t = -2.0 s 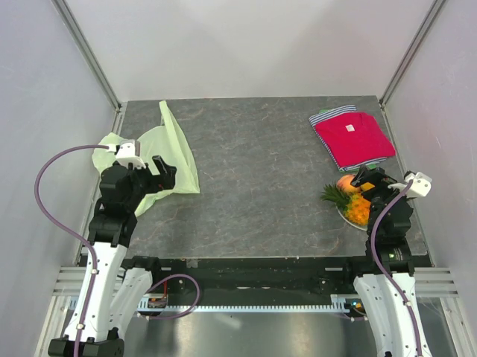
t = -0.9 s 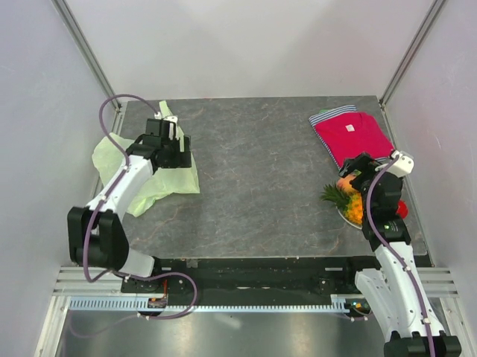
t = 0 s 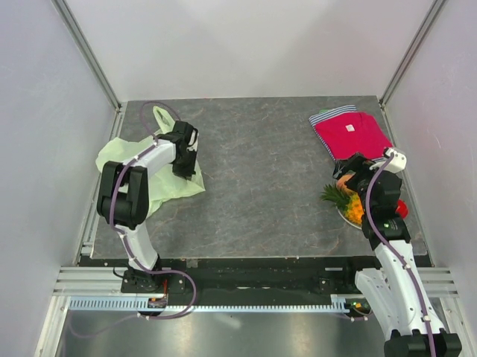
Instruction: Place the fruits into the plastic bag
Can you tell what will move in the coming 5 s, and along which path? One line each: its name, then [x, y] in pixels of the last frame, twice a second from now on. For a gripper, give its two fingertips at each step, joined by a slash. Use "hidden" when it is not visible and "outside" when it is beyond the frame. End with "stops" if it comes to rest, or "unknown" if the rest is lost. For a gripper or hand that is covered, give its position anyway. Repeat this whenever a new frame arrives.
light green plastic bag: [152, 165] [187, 168] [220, 187] [241, 203] [244, 206] [245, 207] [248, 208] [244, 203] [232, 210] [231, 214] [232, 217]
robot's left gripper: [190, 179]/[190, 179] [218, 190]/[218, 190] [232, 223]/[232, 223] [241, 244]/[241, 244] [241, 248]/[241, 248] [241, 248]/[241, 248] [238, 232]/[242, 253] [229, 176]/[248, 196] [232, 159]/[253, 169] [237, 173]/[256, 181] [254, 188]/[254, 188]
robot's right gripper: [337, 160]/[359, 170] [340, 161]/[363, 170] [310, 149]/[330, 151] [282, 158]/[301, 154] [266, 180]/[281, 176] [263, 197]/[277, 192] [267, 195]/[267, 195] [264, 170]/[264, 170] [245, 187]/[245, 187] stops

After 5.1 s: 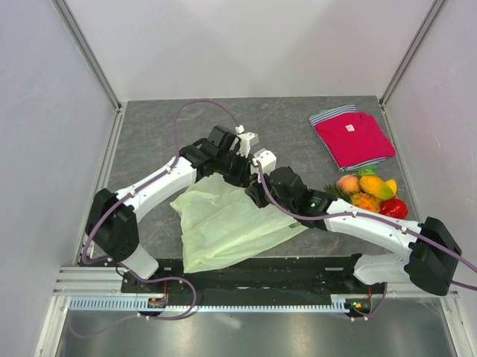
light green plastic bag: [233, 217] [238, 195] [231, 190] [223, 197] [235, 192] [266, 159] [265, 168] [252, 182] [222, 201] stops
robot's left gripper: [253, 186]/[253, 186] [247, 162]/[247, 162] [233, 156]/[233, 156] [234, 157]/[234, 157] [235, 157]/[235, 157] [221, 148]/[221, 148] [227, 146]/[227, 146] [232, 156]/[232, 156] [232, 159]/[232, 159] stops
robot's right gripper: [246, 190]/[248, 189] [265, 147]/[287, 137] [271, 174]/[292, 163] [264, 190]/[284, 182] [258, 196]/[265, 195] [314, 164]/[314, 164] [307, 177]/[319, 178] [290, 177]/[310, 169] [257, 191]/[274, 176] [251, 196]/[266, 180] [253, 198]/[270, 182]

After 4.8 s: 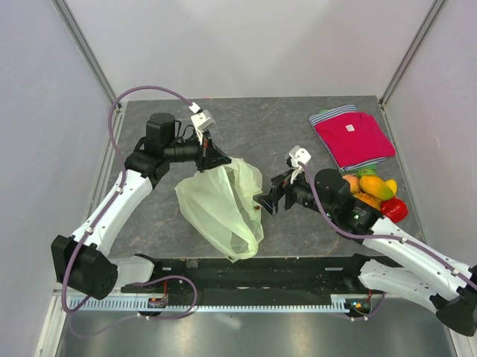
light green plastic bag: [223, 205] [222, 204] [226, 196] [239, 186] [228, 178] [220, 174] [222, 174] [223, 174] [227, 174] [236, 169] [244, 161]
robot's left gripper: [231, 160]/[231, 160] [232, 160]/[232, 160] [243, 159]/[245, 163] [215, 141]/[234, 156] [230, 203]/[243, 215] [238, 219]/[251, 231] [221, 210]/[239, 220] [218, 222]/[235, 229] [238, 220]/[248, 224] [240, 188]/[240, 188] [228, 151]/[228, 151]
robot's right gripper: [254, 197]/[271, 180] [244, 203]/[261, 187] [255, 183]/[255, 183] [268, 164]/[268, 164] [249, 162]/[249, 162] [246, 161]/[246, 161] [249, 159]/[249, 159] [250, 160]/[250, 160] [251, 161]/[251, 161] [265, 160]/[265, 160] [282, 162]/[290, 162]

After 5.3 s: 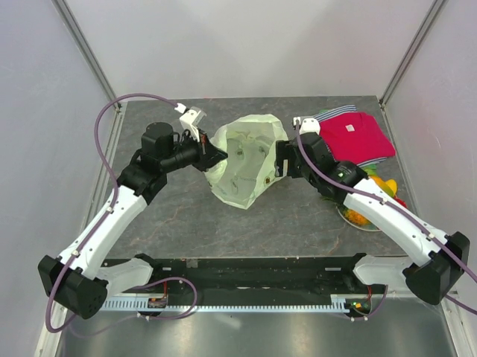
orange-green mango: [376, 187] hidden hidden [376, 187] [376, 187] [376, 187] [375, 186] [373, 182] [349, 152] [284, 152] [233, 161]
robot's right gripper: [277, 163]/[300, 161] [319, 140]/[347, 148] [360, 151]/[378, 172] [373, 161]/[381, 186] [375, 168]/[381, 193] [373, 174]/[378, 198] [373, 176]/[376, 196] [377, 174]/[380, 193] [359, 143]/[367, 161] [262, 148]/[277, 146] [227, 163]/[245, 156]

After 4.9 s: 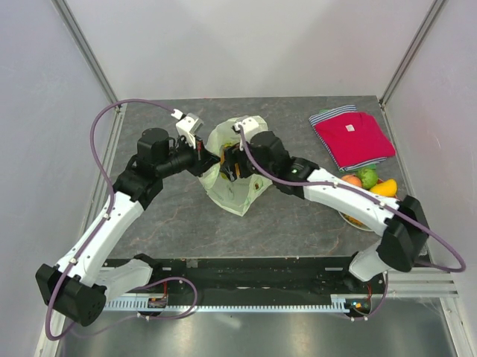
orange-green mango: [233, 161] hidden hidden hidden [265, 172] [265, 172] hidden [265, 171] stops
robot's right gripper: [223, 167]/[239, 158] [241, 160]/[260, 157] [254, 158]/[272, 158] [248, 162]/[271, 160] [244, 169]/[264, 165] [231, 171]/[248, 161] [259, 165]/[278, 156] [308, 152]/[331, 157] [323, 177]/[343, 181] [320, 189]/[338, 190] [323, 187]/[338, 188]

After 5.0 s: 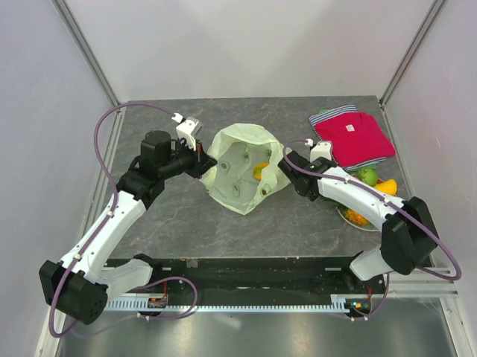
small pineapple: [353, 205] [353, 205] [353, 205] [353, 205] [353, 206] [350, 196] [300, 173] [231, 183] [228, 176] [242, 167] [242, 162]
robot's right gripper: [322, 187]/[338, 189] [323, 187]/[334, 187] [331, 187]/[339, 187] [337, 188]/[337, 188] [345, 186]/[345, 186] [353, 180]/[353, 180] [310, 155]/[310, 155] [233, 164]/[233, 164] [233, 152]/[233, 152] [246, 148]/[246, 148] [245, 155]/[245, 155]

